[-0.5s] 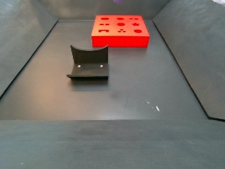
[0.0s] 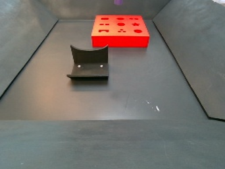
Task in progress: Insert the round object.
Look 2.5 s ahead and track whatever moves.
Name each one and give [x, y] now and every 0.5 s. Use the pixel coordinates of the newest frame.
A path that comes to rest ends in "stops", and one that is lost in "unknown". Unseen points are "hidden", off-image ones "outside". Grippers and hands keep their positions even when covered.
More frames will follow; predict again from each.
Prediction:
purple cylinder: [118, 2] [121, 7] [121, 11] [120, 12] [121, 12] [122, 13]

